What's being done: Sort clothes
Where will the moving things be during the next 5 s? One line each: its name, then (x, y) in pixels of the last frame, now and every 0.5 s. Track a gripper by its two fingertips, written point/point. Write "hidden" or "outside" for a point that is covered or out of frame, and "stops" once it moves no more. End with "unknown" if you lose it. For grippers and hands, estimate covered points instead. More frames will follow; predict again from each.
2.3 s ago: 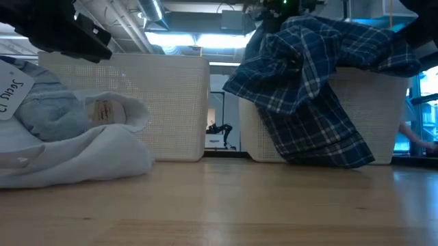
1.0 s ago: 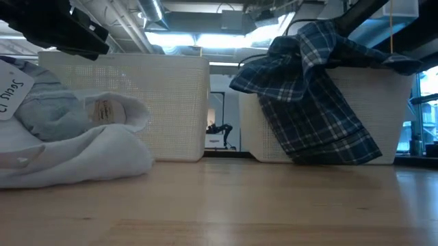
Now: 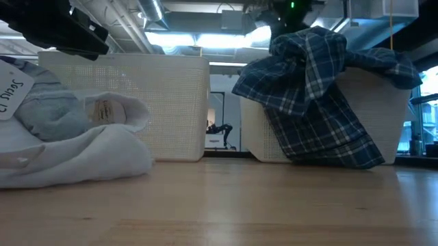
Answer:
blue plaid garment: (322, 93) (322, 93) (322, 93) (322, 93) (321, 93) (320, 93) (320, 93) (316, 92) (319, 78) (322, 64) (327, 73)
left gripper: (108, 51)/(96, 59) (108, 51)/(96, 59) (108, 51)/(96, 59) (112, 41)/(101, 51) (115, 46)/(103, 54) (117, 49)/(103, 56) stops
right gripper: (278, 49)/(296, 48) outside (363, 64)/(372, 63) (368, 111)/(374, 113) (357, 122)/(359, 114) (350, 129)/(350, 118) (349, 130)/(350, 125) (305, 115)/(307, 111) (300, 91)/(303, 89) (295, 67)/(300, 67) (301, 73)/(307, 74)

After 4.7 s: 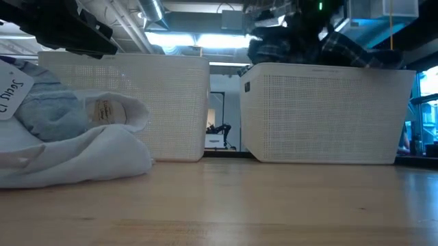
blue plaid garment: (323, 58) (330, 83) (331, 87) (328, 86) (324, 83) (328, 89) (335, 86) (356, 79) stops
white perforated basket: (327, 114) (327, 114) (325, 114) (325, 114) (325, 114) (325, 114) (333, 112) (352, 107) stops
left gripper: (116, 51)/(102, 57) (116, 51)/(102, 57) (116, 51)/(102, 58) (116, 52)/(102, 58) (116, 52)/(101, 59) (116, 53)/(101, 59) (115, 54)/(100, 60) (115, 54)/(100, 60) (115, 55)/(100, 61) (123, 39)/(107, 47) (116, 13)/(102, 25)
right gripper: (293, 57)/(298, 59) (307, 84)/(312, 85) (304, 89)/(316, 90) (288, 73)/(301, 74) (270, 53)/(282, 55) (259, 86)/(266, 87) (259, 91)/(269, 92) (272, 66)/(284, 68) (270, 38)/(276, 40) (251, 18)/(256, 22) (237, 32)/(238, 41)

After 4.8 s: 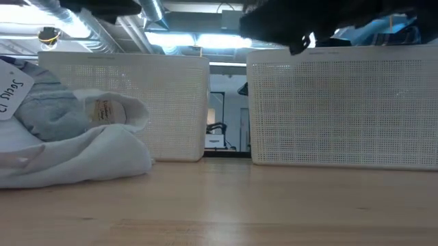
grey socks with tag: (38, 100) (38, 100) (36, 100) (27, 96) (18, 78) hidden hidden (122, 37) hidden hidden hidden
left gripper: (141, 10)/(116, 20) (77, 30)/(72, 40) (18, 84)/(7, 79) (8, 73)/(2, 69) (4, 41)/(0, 38) outside outside (118, 40)/(105, 45) (126, 53)/(120, 55) (150, 27)/(143, 29) (139, 31)/(135, 33)
right gripper: (240, 26)/(242, 34) (234, 38)/(235, 49) (232, 41)/(234, 52) (231, 50)/(233, 58) (231, 50)/(232, 59) (231, 53)/(233, 62) (230, 61)/(232, 69) (229, 65)/(231, 73) (230, 66)/(232, 74) stops

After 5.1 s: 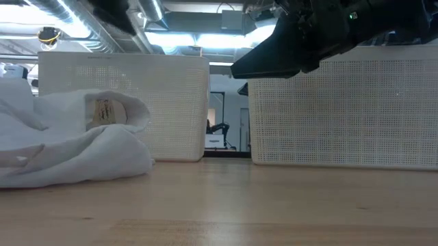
white collared shirt: (63, 138) (63, 138) (62, 139) (62, 140) (65, 141) (77, 138) (83, 108) (99, 53) (109, 45) (120, 37) hidden
left gripper: (136, 33)/(131, 36) (49, 61)/(14, 44) (36, 93)/(8, 84) (23, 125)/(2, 123) (13, 140)/(3, 141) (18, 126)/(12, 128) (33, 68)/(27, 71) outside outside outside outside

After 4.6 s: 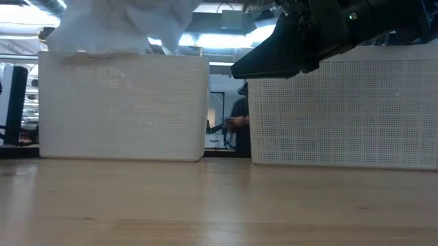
left gripper: outside outside outside (150, 37)/(133, 39) (131, 9)/(103, 14) (97, 6)/(75, 12) outside outside outside outside (4, 68)/(0, 70)

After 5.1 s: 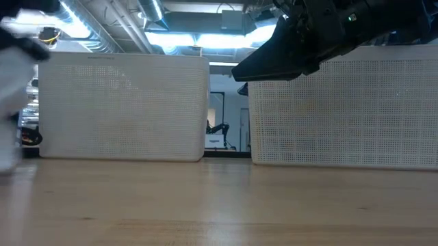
white perforated basket: (352, 107) (352, 107) (352, 107) (352, 107) (352, 107) (352, 107) (352, 107) (352, 107) (352, 107) (348, 109) (342, 110)
white socks: (5, 107) (82, 55) (139, 16) (124, 30) (120, 45) (127, 55) hidden hidden hidden hidden hidden
left gripper: (4, 68)/(0, 70) outside outside outside (123, 30)/(115, 32) (119, 25)/(109, 27) (99, 4)/(94, 7) outside outside outside outside
right gripper: (231, 71)/(235, 79) (232, 72)/(235, 80) (231, 73)/(235, 81) (229, 76)/(233, 84) (227, 78)/(231, 85) (230, 69)/(233, 76) (234, 55)/(236, 63) outside (330, 55)/(333, 59) (317, 84)/(320, 88) (304, 102)/(306, 106)

